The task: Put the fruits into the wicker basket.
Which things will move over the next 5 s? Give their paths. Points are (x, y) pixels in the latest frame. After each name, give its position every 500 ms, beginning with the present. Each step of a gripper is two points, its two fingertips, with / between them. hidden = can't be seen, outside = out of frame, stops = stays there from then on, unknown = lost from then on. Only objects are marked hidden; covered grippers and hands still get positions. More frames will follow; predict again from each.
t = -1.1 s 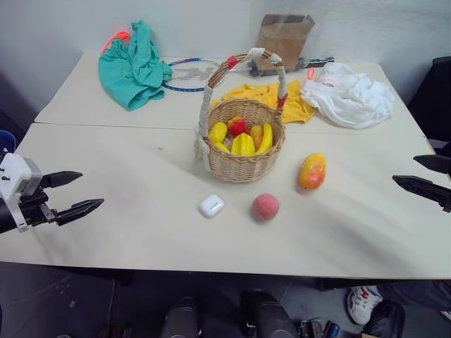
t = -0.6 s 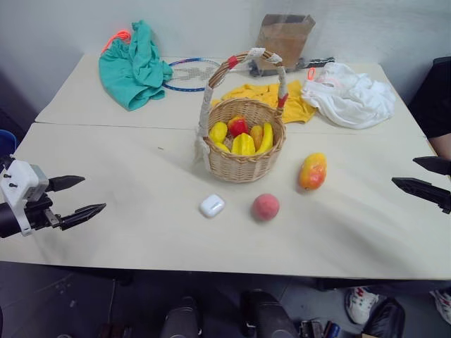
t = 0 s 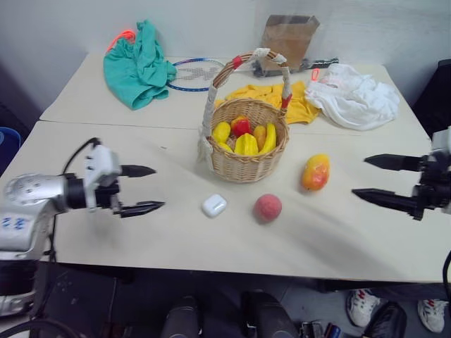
white earbud case: (212, 206) (213, 205) (210, 205) (171, 205) (84, 201) (82, 203) (79, 204) stops
pink peach: (266, 207) (266, 207) (266, 207) (266, 207) (266, 207) (266, 207) (266, 207) (266, 206) (258, 171) (240, 131) (231, 145)
left gripper: (156, 171)/(166, 203) (195, 184)/(206, 211) (209, 194)/(224, 214) (172, 195)/(185, 206) (85, 196)/(98, 196) (123, 188)/(131, 202) (161, 179)/(163, 208) (191, 171)/(190, 212) (191, 164)/(192, 204) (190, 153)/(195, 193) (197, 149)/(200, 188)
right gripper: (364, 160)/(351, 190) (327, 171)/(317, 209) (306, 178)/(298, 219) (294, 175)/(289, 216) (285, 174)/(282, 213) (282, 182)/(274, 214) (280, 190)/(267, 215) (276, 196)/(259, 215) (263, 164)/(245, 181) (252, 117)/(232, 135) (314, 139)/(292, 156)

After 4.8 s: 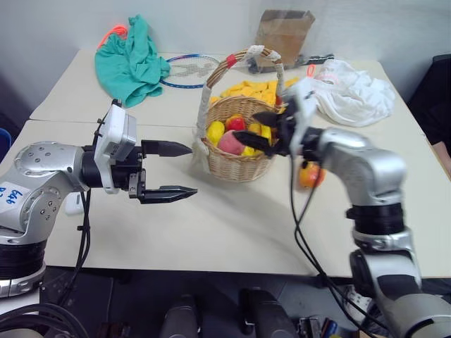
white earbud case: (75, 204) (78, 204) (75, 206) (77, 205) (73, 206) (71, 207) (68, 208) (66, 208) (65, 210) (76, 204) hidden
pink peach: (231, 144) (230, 146) (228, 146) (230, 144) (228, 145) (227, 145) (226, 146) (226, 149) (241, 152) (338, 165) (351, 190)
yellow-red mango: (311, 170) (308, 170) (308, 170) (300, 163) (256, 134) (227, 108) (223, 118) (221, 127) (240, 125) (341, 135) (349, 160)
wicker basket: (240, 128) (237, 130) (235, 130) (237, 128) (234, 128) (233, 127) (229, 126) (227, 127) (245, 125) (353, 134) (367, 161)
left gripper: (192, 151)/(197, 190) (203, 146)/(205, 185) (214, 144)/(216, 185) (210, 150)/(213, 190) (195, 137)/(202, 176) (187, 126)/(196, 165) (187, 118)/(198, 157) (185, 108)/(198, 148) (194, 112)/(206, 151) (213, 115)/(221, 154) (219, 118)/(224, 156)
right gripper: (252, 115)/(232, 133) (407, 173)/(381, 191) (339, 159)/(311, 163) (308, 158)/(283, 162) (265, 134)/(240, 141) (240, 107)/(214, 115) (252, 97)/(226, 104) (262, 91)/(242, 95) (290, 98)/(279, 100) (407, 103)/(395, 107) outside

